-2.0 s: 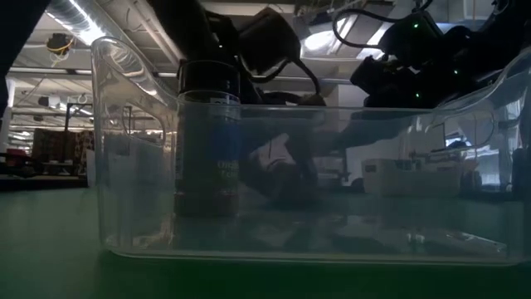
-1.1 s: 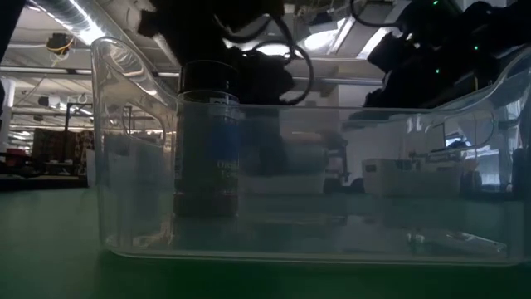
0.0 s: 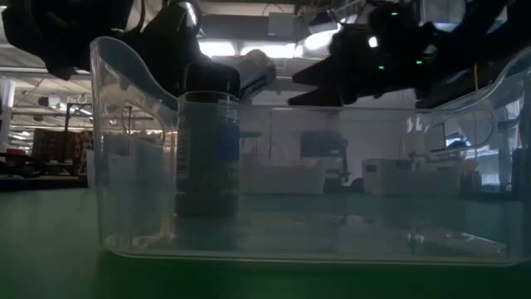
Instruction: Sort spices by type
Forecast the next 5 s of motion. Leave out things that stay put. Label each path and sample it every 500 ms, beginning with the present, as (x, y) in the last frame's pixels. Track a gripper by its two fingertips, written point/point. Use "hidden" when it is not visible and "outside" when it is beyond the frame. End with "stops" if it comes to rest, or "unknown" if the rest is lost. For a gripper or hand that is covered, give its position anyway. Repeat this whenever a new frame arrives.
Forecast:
pale spice jar with dark cap: (242, 78) (241, 69) (243, 77) (241, 101) (226, 130) (218, 135) (216, 135) (216, 135) hidden hidden hidden
robot's left gripper: (230, 109)/(237, 88) (234, 95)/(241, 73) (234, 96)/(240, 77) (203, 123)/(211, 105) (174, 122)/(183, 105) (173, 121)/(185, 104) (174, 121)/(185, 104) (188, 110)/(199, 95) (213, 123)/(227, 116) (215, 138)/(229, 133) (216, 139)/(227, 135)
robot's right gripper: (295, 79)/(291, 103) (253, 39)/(244, 69) (245, 45)/(237, 65) (247, 71)/(241, 83) (227, 119)/(229, 123) (215, 144)/(218, 147) (214, 148)/(218, 150) (253, 127)/(249, 131) (281, 159)/(275, 159) (274, 154)/(269, 153) (274, 154)/(269, 153)

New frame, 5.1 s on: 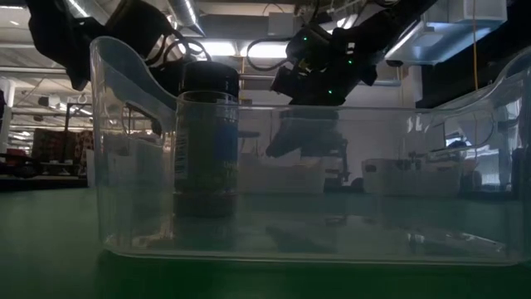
pale spice jar with dark cap: hidden hidden (187, 116) (166, 118) (139, 125) (129, 151) (131, 166) stops
robot's left gripper: (215, 138)/(227, 135) (195, 108)/(208, 105) (168, 68)/(184, 67) (151, 71)/(169, 72) (133, 84)/(153, 87) (115, 110)/(136, 114) (113, 141)/(134, 145) (112, 143)/(135, 146) (115, 134)/(138, 136) (115, 129)/(138, 131) (112, 129)/(140, 132)

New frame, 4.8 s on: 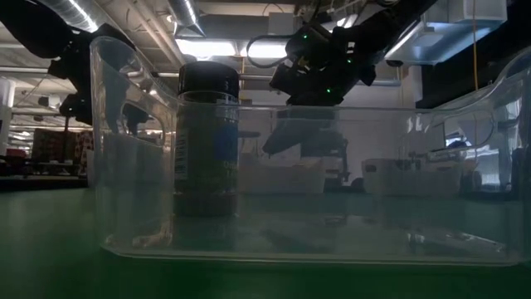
dark spice jar: hidden hidden hidden hidden hidden hidden hidden hidden (485, 179) (476, 165) (468, 151)
robot's left gripper: (112, 129)/(137, 131) (117, 120)/(146, 122) (162, 93)/(183, 82) (186, 84)/(198, 62) (209, 94)/(221, 68) (222, 96)/(233, 62) (243, 98)/(253, 52) (259, 90)/(272, 47) (256, 96)/(270, 55) (255, 97)/(269, 58) (254, 99)/(268, 61)
robot's right gripper: (270, 151)/(265, 150) (270, 151)/(265, 150) (268, 150)/(266, 149) (279, 126)/(275, 130) (314, 119)/(305, 130) (366, 106)/(347, 119) (426, 89)/(395, 109) (473, 110)/(452, 106) outside/(503, 132) outside outside

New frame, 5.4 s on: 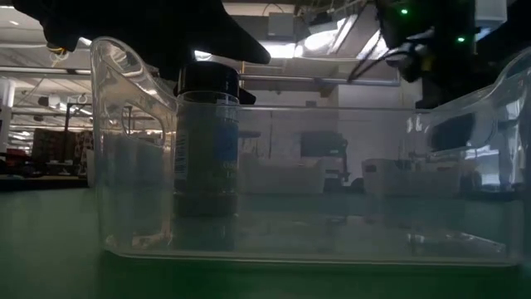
dark spice jar: (460, 140) (424, 149) (403, 162) (396, 174) stops
robot's left gripper: (255, 99)/(268, 62) (255, 99)/(268, 61) (255, 98)/(268, 61) (255, 98)/(268, 61) (255, 99)/(269, 61) (255, 100)/(270, 63) (255, 100)/(269, 61) (254, 96)/(268, 56) (262, 65)/(276, 15) (261, 63)/(274, 11) (261, 63)/(274, 10)
robot's right gripper: (461, 118)/(454, 113) (416, 126)/(413, 121) (405, 150)/(403, 145) (399, 162)/(396, 155) (409, 146)/(405, 136) (403, 114)/(396, 112) (426, 94)/(406, 97) (456, 76)/(427, 83) (508, 54)/(460, 69) outside/(499, 52) outside

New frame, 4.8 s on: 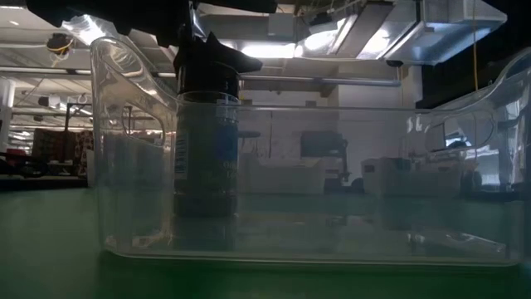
small light-colored spice jar: hidden hidden hidden hidden hidden hidden hidden hidden (335, 136) (303, 130) (302, 156)
robot's left gripper: (261, 63)/(274, 10) (261, 63)/(275, 10) (260, 62)/(274, 9) (260, 62)/(274, 9) (260, 62)/(274, 9) (260, 62)/(274, 9) (260, 62)/(274, 9) (259, 67)/(272, 17) (250, 93)/(266, 61) (251, 106)/(271, 84) (250, 109)/(272, 86)
robot's right gripper: outside/(529, 43) outside outside outside outside outside (502, 147)/(473, 142) (389, 149)/(379, 146) (333, 130)/(331, 125) (303, 120)/(306, 118) (299, 154)/(302, 153)

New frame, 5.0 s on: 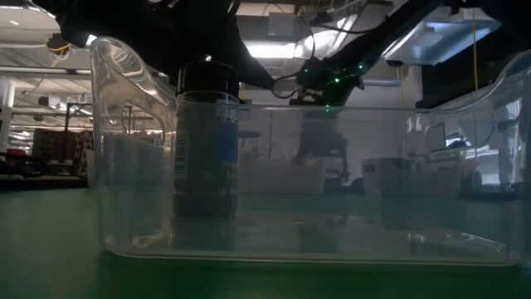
small light-colored spice jar: (302, 158) (304, 170) (304, 170) (307, 174) stops
translucent white plastic bin: (281, 175) (281, 175) (281, 175) (287, 175) (295, 174) stops
robot's left gripper: (250, 109)/(272, 86) (250, 109)/(272, 86) (250, 109)/(272, 86) (250, 109)/(272, 86) (250, 109)/(272, 86) (249, 110)/(271, 88) (252, 139)/(278, 132) (254, 169)/(276, 166) (232, 164)/(256, 164) (252, 135)/(273, 128) (269, 75)/(288, 51)
robot's right gripper: (299, 156)/(302, 154) (300, 171)/(303, 168) (300, 172)/(305, 169) (301, 173)/(306, 169) (297, 137)/(303, 133) (310, 102)/(312, 100) (345, 110)/(337, 109) (378, 150)/(367, 139) (381, 152)/(370, 143) (419, 128)/(394, 125) (504, 109)/(450, 109)

